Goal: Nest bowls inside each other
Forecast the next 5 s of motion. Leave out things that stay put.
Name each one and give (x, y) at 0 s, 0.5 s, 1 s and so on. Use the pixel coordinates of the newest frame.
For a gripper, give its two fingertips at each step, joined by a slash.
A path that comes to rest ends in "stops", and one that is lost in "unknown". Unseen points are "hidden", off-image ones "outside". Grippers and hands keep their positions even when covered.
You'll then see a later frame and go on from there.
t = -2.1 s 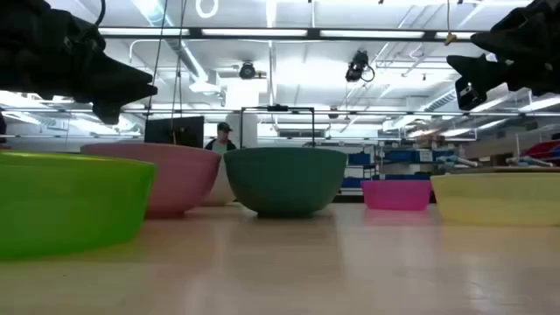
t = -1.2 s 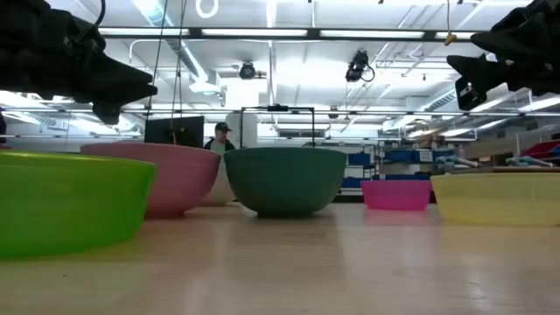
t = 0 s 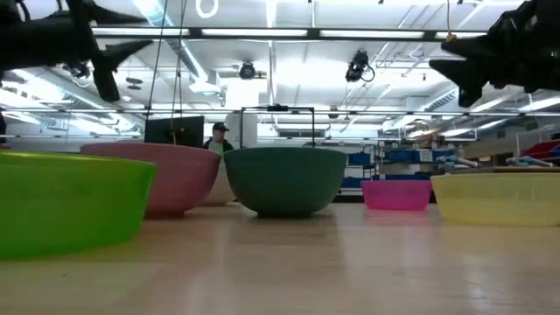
dark teal bowl: (285, 180) (285, 180) (285, 180) (285, 180) (285, 180) (285, 180) (285, 180) (284, 180) (291, 145) (301, 101) (297, 125)
robot's left gripper: (151, 36)/(146, 17) (163, 12)/outside outside outside outside (197, 39)/(206, 26) (204, 33)/(212, 20) (204, 34)/(212, 20) (204, 33)/(213, 19) (206, 31)/(215, 17) (213, 21)/(221, 6)
robot's right gripper: (444, 44)/(433, 59) outside/(427, 0) outside/(338, 6) outside outside (312, 65)/(321, 79) (329, 124)/(340, 137) (311, 161)/(324, 172) (318, 185)/(320, 186) (318, 103)/(318, 103) (317, 141)/(317, 141)

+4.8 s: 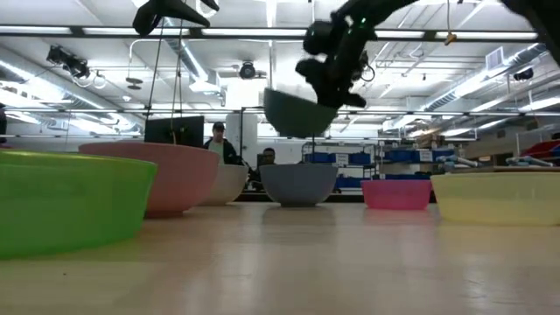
dark teal bowl: (298, 114) (295, 141) (296, 165) (297, 174) stops
beige bowl: (213, 184) (213, 184) (213, 184) (213, 184) (213, 184) (214, 184) (215, 184) (217, 184) (255, 112) (290, 129) (292, 160)
robot's left gripper: (211, 23)/(219, 9) (213, 21)/(220, 7) (212, 23)/(220, 9) (196, 45)/(206, 36) (176, 121)/(189, 117) (170, 144)/(183, 141) (174, 173)/(187, 171) (187, 185)/(188, 185) (233, 123)/(233, 123) (264, 141)/(265, 140) (260, 145)/(273, 136)
robot's right gripper: (317, 125)/(317, 125) (313, 149)/(313, 149) (310, 148)/(318, 151) (316, 105)/(324, 110) (357, 5)/(366, 13) (355, 0)/(364, 10) (344, 3)/(353, 14) (345, 3)/(354, 13) (349, 8)/(358, 17) (348, 3)/(357, 12) (348, 1)/(357, 11)

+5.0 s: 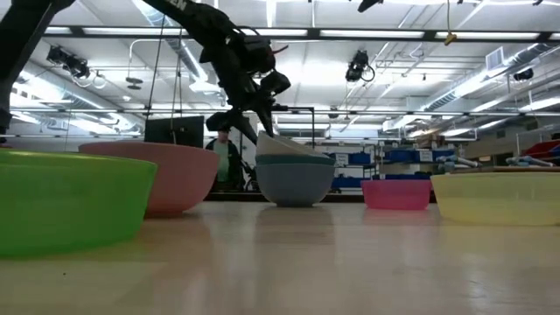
dusty pink bowl: (150, 179) (150, 179) (150, 179) (150, 179) (150, 179) (150, 179) (150, 179) (177, 154) (247, 93) (290, 118) (296, 152)
robot's left gripper: (260, 145)/(273, 136) (270, 117)/(283, 106) (270, 138)/(285, 127) (272, 113)/(285, 98) (180, 78)/(186, 63) (145, 123)/(146, 109) (133, 158)/(137, 148) (135, 182)/(137, 177) (222, 106)/(223, 106) (266, 142)/(267, 141) (259, 135)/(270, 129)
robot's right gripper: (348, 1)/(357, 11) (352, 4)/(361, 14) (352, 5)/(362, 14) (356, 8)/(365, 16) (387, 18)/(398, 24) (385, 16)/(395, 23) stops

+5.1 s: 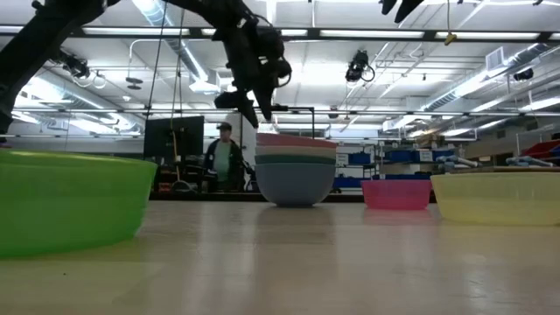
translucent magenta bowl: (396, 194) (396, 194) (396, 194) (397, 194) (393, 155) (388, 97) hidden hidden hidden hidden hidden
robot's left gripper: (258, 127)/(270, 121) (237, 61)/(246, 52) (197, 4)/outside outside outside (154, 54)/(164, 45) (157, 53)/(167, 40) (152, 45)/(159, 30) (130, 86)/(142, 66) (71, 132)/(79, 109) (55, 193)/(53, 185)
robot's right gripper: (383, 15)/(394, 23) (385, 76)/(395, 83) (383, 140)/(392, 146) (388, 194)/(395, 195) (409, 175)/(409, 175) (329, 74)/(329, 74) (282, 98)/(285, 102) (289, 74)/(295, 83) (339, 24)/(345, 32) (348, 33)/(354, 40) (342, 37)/(348, 44)

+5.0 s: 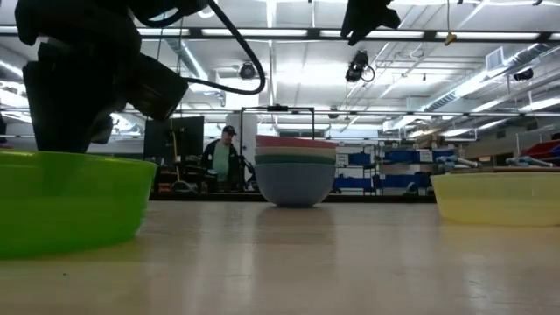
translucent lime green bowl: (44, 203) (147, 66) (277, 98) (286, 115) (295, 132) (297, 136) (297, 136) hidden hidden hidden hidden
robot's left gripper: (55, 193)/(53, 185) (133, 95)/(133, 95) (252, 100)/(252, 100) (269, 118)/(276, 112) (269, 81)/(278, 72) (256, 118)/(266, 111) (267, 118)/(277, 109) (273, 120)/(284, 110) (242, 55)/(249, 46) (221, 47)/(229, 41) (221, 49)/(229, 42)
robot's right gripper: (342, 37)/(348, 44) (352, 39)/(358, 45) (366, 20)/(373, 28) (366, 21)/(374, 28) (382, 41)/(390, 47) (379, 40)/(387, 46) (378, 39)/(386, 46) (378, 39)/(386, 46) (424, 71)/(433, 77) (470, 144)/(477, 149) (505, 200)/(511, 202)

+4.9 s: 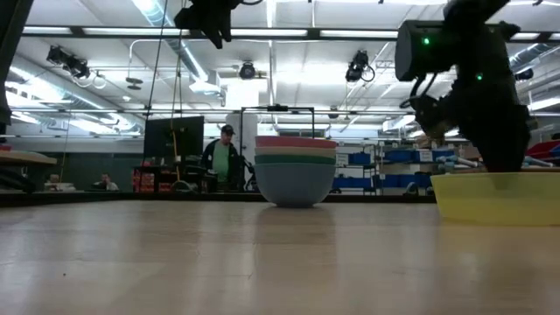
translucent yellow bowl: (507, 199) (502, 182) (345, 87) (315, 123) (297, 145) stops
robot's left gripper: (221, 49)/(229, 42) (221, 49)/(229, 42) (221, 48)/(230, 41) (221, 47)/(230, 40) (221, 47)/(229, 41) (225, 25)/(232, 17) outside outside outside outside outside
robot's right gripper: (503, 189)/(508, 191) (498, 184)/(499, 184) (361, 98)/(361, 98) (308, 128)/(308, 128) (312, 132)/(316, 135) (322, 57)/(327, 64) outside outside outside outside outside

